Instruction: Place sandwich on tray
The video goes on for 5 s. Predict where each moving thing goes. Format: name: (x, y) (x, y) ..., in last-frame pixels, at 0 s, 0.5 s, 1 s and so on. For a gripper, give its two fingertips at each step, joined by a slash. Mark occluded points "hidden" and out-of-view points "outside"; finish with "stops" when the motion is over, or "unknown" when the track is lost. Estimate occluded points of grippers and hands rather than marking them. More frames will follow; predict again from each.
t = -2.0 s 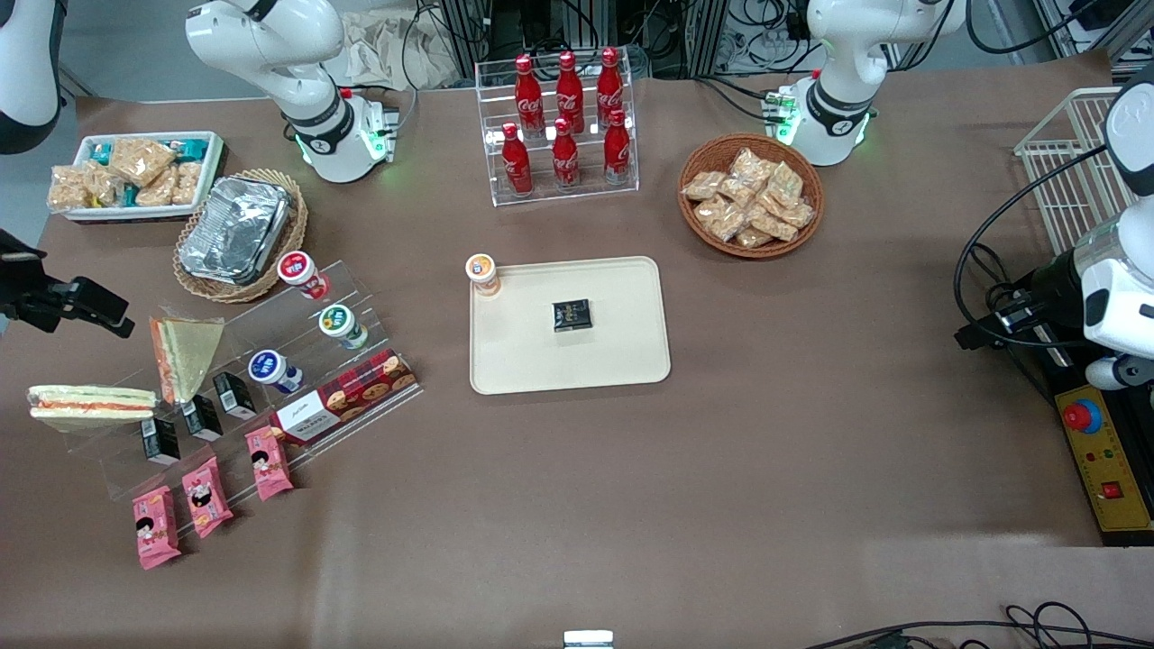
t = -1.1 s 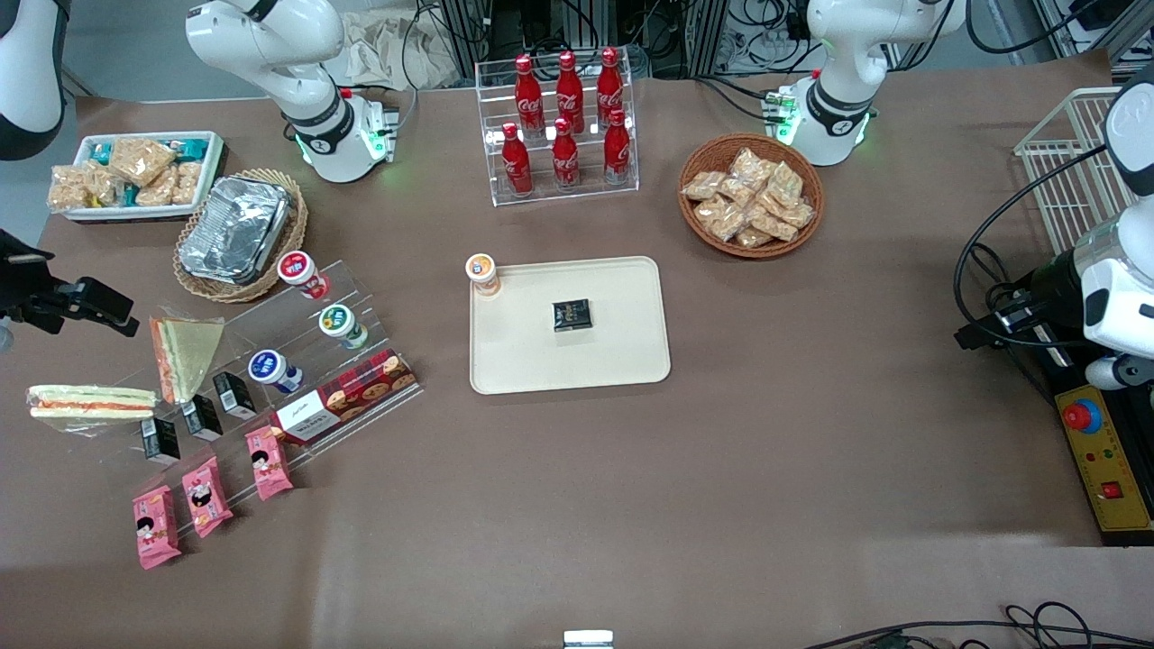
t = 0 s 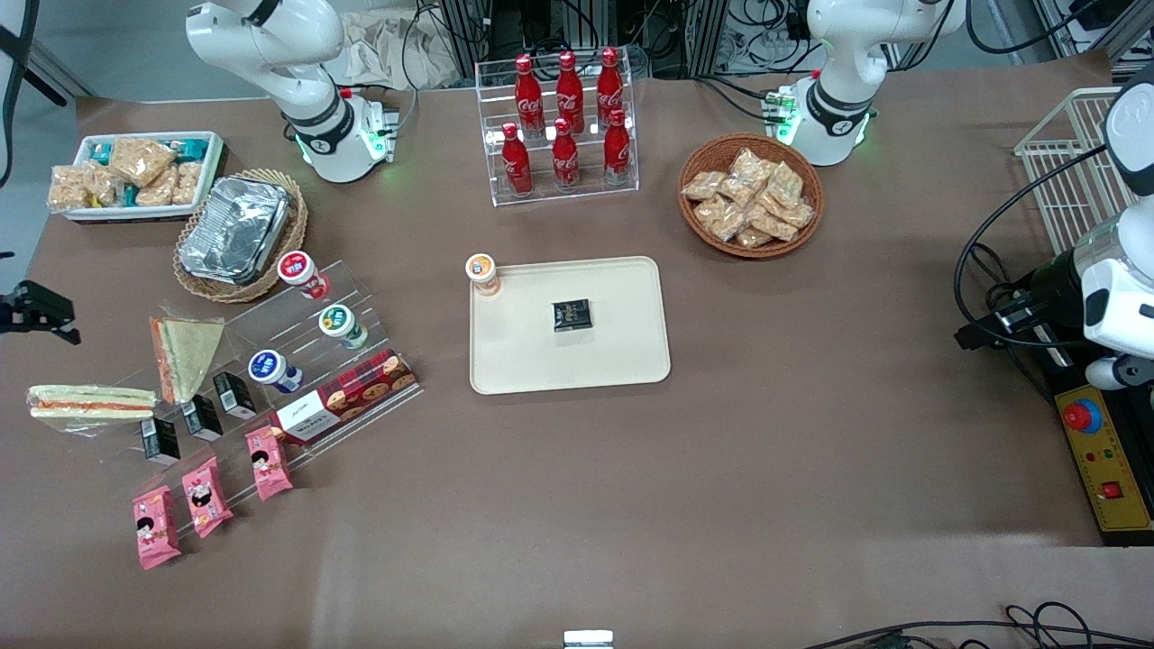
wrapped triangular sandwich: (92, 406) (92, 406) (92, 406) (92, 406) (92, 406) (92, 406) (92, 406) (92, 406) (92, 406) (92, 406) (76, 423)
left gripper: (78, 341)/(74, 317) (39, 354)/(33, 327) (49, 363)/(41, 338) (56, 373)/(49, 350) (59, 387)/(54, 368) (58, 401)/(54, 389) (47, 416)/(30, 371) (60, 426)/(60, 366) (81, 431)/(89, 370) (91, 428)/(93, 383) (66, 442)/(63, 402)

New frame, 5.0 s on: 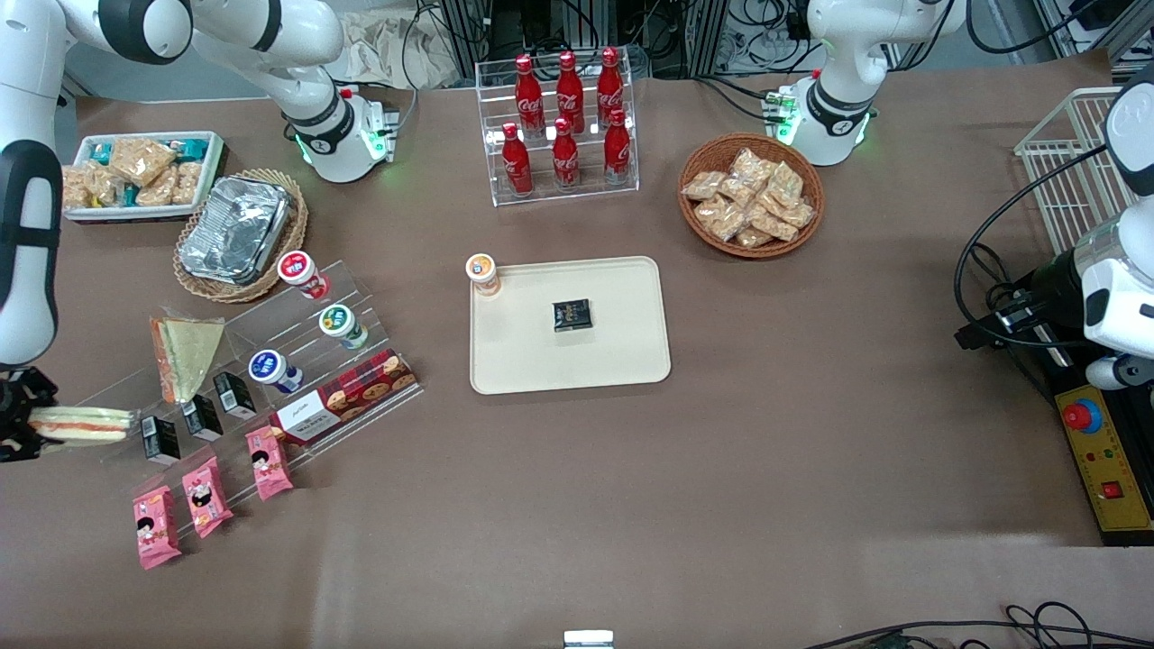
wrapped triangular sandwich: (74, 425) (40, 425) (53, 421) (91, 427) (208, 424) (368, 395) (450, 378) (501, 364) (540, 350) (575, 339) (582, 339)
left gripper: (63, 443)/(60, 404) (29, 440)/(17, 407) (56, 430)/(44, 412) (106, 426)/(97, 410) (226, 401)/(220, 382) (375, 385)/(375, 363) (459, 391)/(460, 365) (508, 382)/(510, 355) (544, 367)/(546, 341) (576, 354)/(577, 328) (575, 361)/(576, 327)

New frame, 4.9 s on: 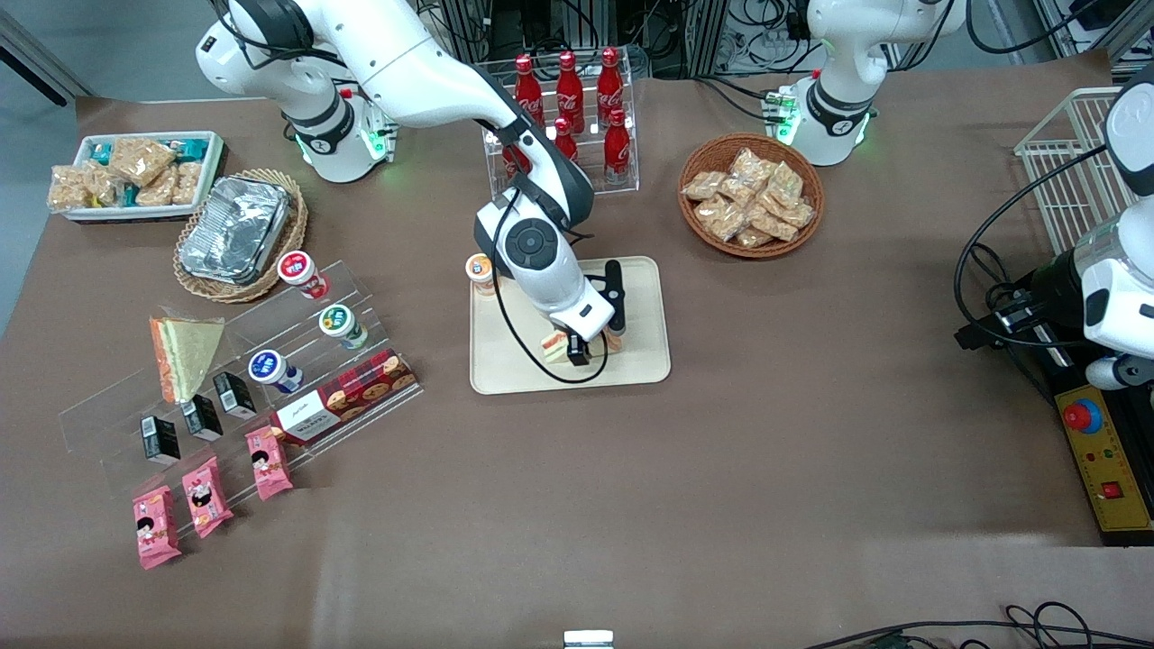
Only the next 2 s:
left gripper: (581, 359)/(581, 326) (554, 369)/(560, 331) (463, 326)/(464, 295) (367, 280)/(362, 256) (303, 249)/(294, 229)

